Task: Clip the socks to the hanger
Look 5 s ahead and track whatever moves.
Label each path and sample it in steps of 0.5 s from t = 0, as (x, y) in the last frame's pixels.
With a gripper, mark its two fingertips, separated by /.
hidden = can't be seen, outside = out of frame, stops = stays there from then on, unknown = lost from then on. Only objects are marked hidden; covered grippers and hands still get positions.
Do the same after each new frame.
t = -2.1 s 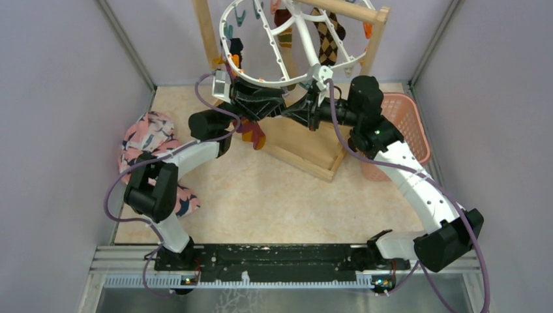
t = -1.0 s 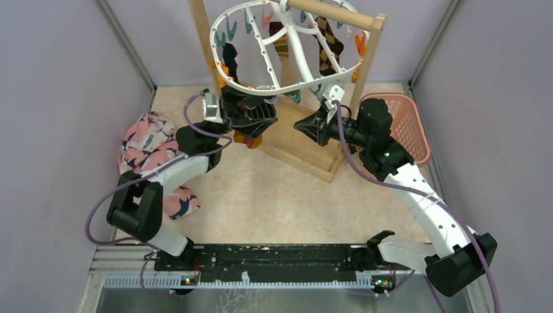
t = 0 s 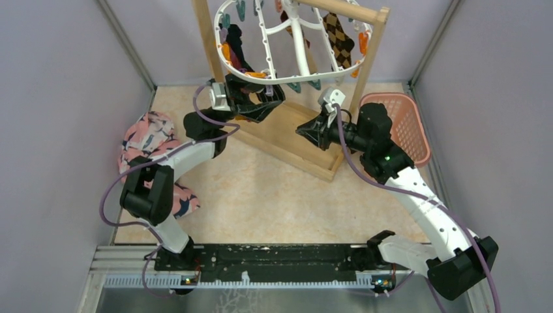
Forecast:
white round clip hanger: (293, 35) (289, 39) (287, 41) stops
black sock with white stripes: (270, 95) (266, 95) (268, 95) (268, 96) (265, 102) (259, 107) (251, 109) (243, 112) (249, 117) (245, 115) (244, 117)
left gripper: (283, 101)/(276, 87) (279, 103)/(272, 87) (277, 105)/(271, 88) (275, 102)/(269, 88) (272, 93)/(268, 89) (271, 96)/(267, 92) (268, 102)/(262, 97) (263, 124)/(253, 118) (278, 146)/(267, 135) (288, 142)/(273, 125) (284, 132)/(267, 112)
right gripper: (296, 132)/(297, 129) (295, 133)/(297, 130) (295, 134)/(296, 131) (295, 135)/(296, 131) (294, 135)/(296, 132) (288, 129)/(294, 121) (291, 124)/(303, 113) (312, 124)/(327, 117) (316, 133)/(332, 126) (303, 126)/(316, 116) (286, 111)/(297, 99)

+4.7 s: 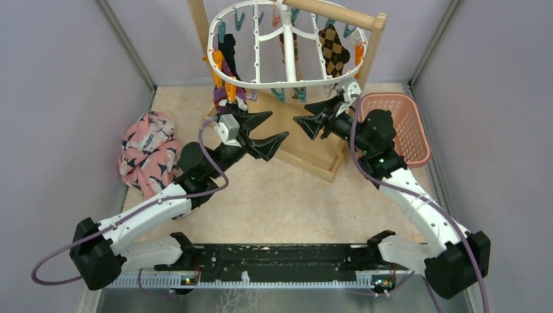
left gripper: (289, 133)/(272, 112) (281, 131)/(263, 111) (280, 133)/(261, 113) (289, 122)/(270, 105) (288, 98)/(270, 87) (295, 94)/(281, 89) (290, 91)/(283, 88) (288, 93)/(279, 87) (289, 100)/(280, 96) (296, 111)/(288, 108) (305, 107)/(297, 102)
right gripper: (293, 118)/(304, 106) (282, 107)/(292, 93) (281, 101)/(286, 93) (278, 101)/(284, 95) (286, 101)/(289, 94) (289, 103)/(292, 94) (288, 101)/(292, 93) (286, 102)/(292, 95) (288, 103)/(294, 96) (292, 103)/(299, 97) (299, 107)/(305, 98)

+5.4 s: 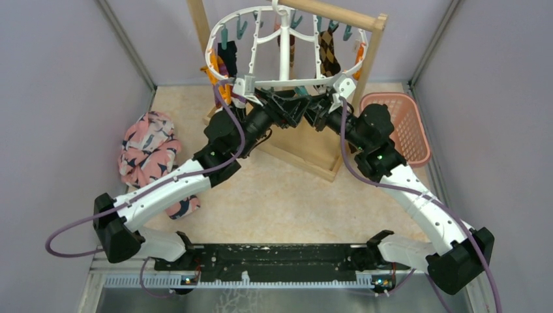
black sock with white stripes: (239, 109) (237, 108) (236, 107) (233, 109) (231, 110) (232, 110) (231, 110) stops
left gripper: (310, 99)/(297, 93) (308, 93)/(299, 89) (308, 90)/(300, 88) (303, 89)/(296, 86) (299, 89)/(293, 86) (299, 90)/(293, 87) (299, 90)/(293, 87) (295, 92)/(288, 88) (296, 92)/(290, 89) (299, 92)/(293, 89) (294, 92)/(289, 88)
right gripper: (302, 107)/(306, 99) (301, 108)/(305, 99) (299, 108)/(305, 99) (301, 116)/(312, 104) (297, 118)/(309, 102) (290, 112)/(299, 97) (293, 107)/(298, 98) stops

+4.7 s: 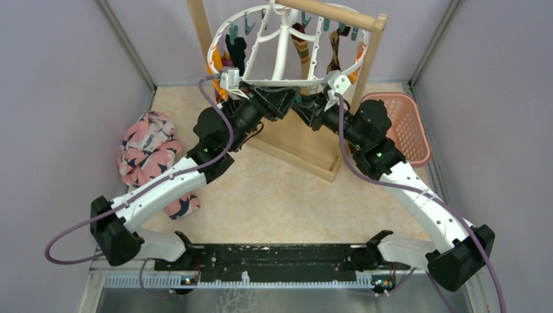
right gripper: (291, 105)/(297, 98) (289, 104)/(296, 98) (289, 105)/(296, 98) (292, 106)/(297, 99) (293, 107)/(297, 100) (290, 106)/(296, 100) (288, 107)/(296, 100) (318, 126)/(332, 118) (364, 135)/(369, 128) (367, 137)/(370, 132) (370, 131)/(373, 127)

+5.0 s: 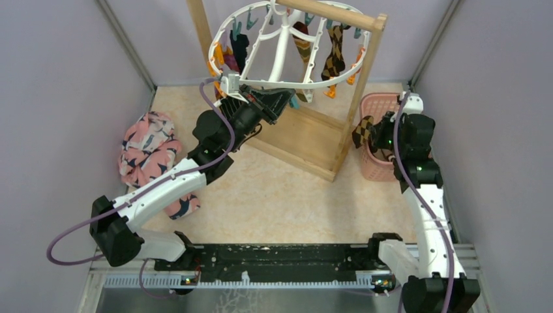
brown argyle sock: (370, 137) (326, 161) (310, 172) (316, 172) (323, 171) (322, 172) (321, 174) (321, 176) stops
right gripper: (371, 131)/(373, 126) (328, 158)/(331, 154) (311, 169)/(312, 164) (300, 177)/(300, 168) (290, 184)/(287, 172) (287, 185)/(282, 171) (291, 186)/(286, 173) (292, 188)/(288, 176) (287, 191)/(281, 176) (289, 193)/(283, 180) (296, 180)/(293, 173)

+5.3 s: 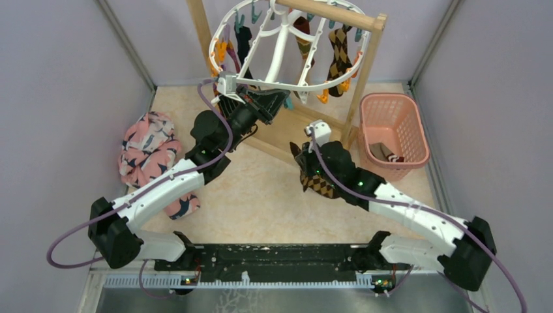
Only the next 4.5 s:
brown argyle sock: (314, 176) (301, 157) (295, 138) (293, 134) (293, 132) (294, 130) (298, 131) (300, 132) (295, 131) (294, 129)
right gripper: (298, 161)/(299, 156) (300, 145)/(301, 141) (295, 133)/(297, 129) (293, 128)/(295, 124) (293, 125)/(295, 120) (295, 122)/(297, 117) stops

